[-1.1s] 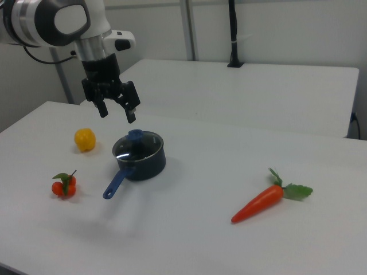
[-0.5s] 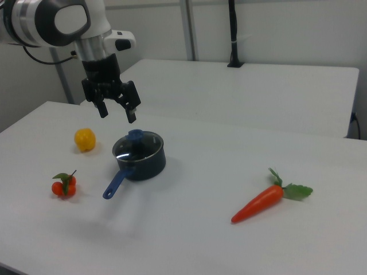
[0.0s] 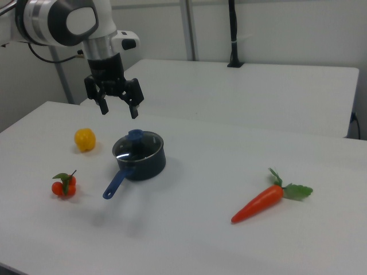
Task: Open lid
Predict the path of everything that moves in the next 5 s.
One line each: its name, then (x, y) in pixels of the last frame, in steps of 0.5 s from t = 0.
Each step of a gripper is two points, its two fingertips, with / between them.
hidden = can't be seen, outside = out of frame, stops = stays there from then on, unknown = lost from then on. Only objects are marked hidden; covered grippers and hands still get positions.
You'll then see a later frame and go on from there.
glass lid with blue knob: (138, 146) (138, 146) (138, 146) (138, 146) (138, 146) (138, 146) (138, 146) (138, 146) (138, 141) (138, 136) (146, 145)
gripper: (138, 117)/(112, 113) (141, 111)/(115, 110) (149, 125)/(124, 123) (153, 132)/(129, 130) (150, 136)/(128, 133) (148, 137)/(128, 134) (150, 137)/(130, 135) (149, 138)/(132, 137) (148, 138)/(133, 137) (145, 130)/(130, 129) (157, 123)/(142, 121)

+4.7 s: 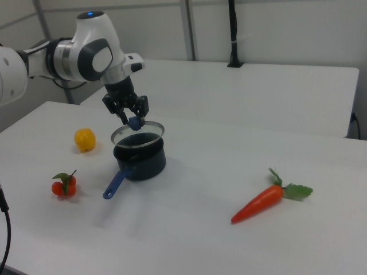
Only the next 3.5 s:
glass lid with blue knob: (138, 133) (152, 155) (166, 176) (178, 194) (178, 201) (179, 207) stops
gripper: (147, 124)/(132, 123) (165, 132)/(150, 129) (185, 164)/(168, 159) (189, 185)/(173, 180) (188, 197)/(172, 192) (188, 200)/(172, 195) (190, 188)/(165, 181) (174, 141)/(149, 135)

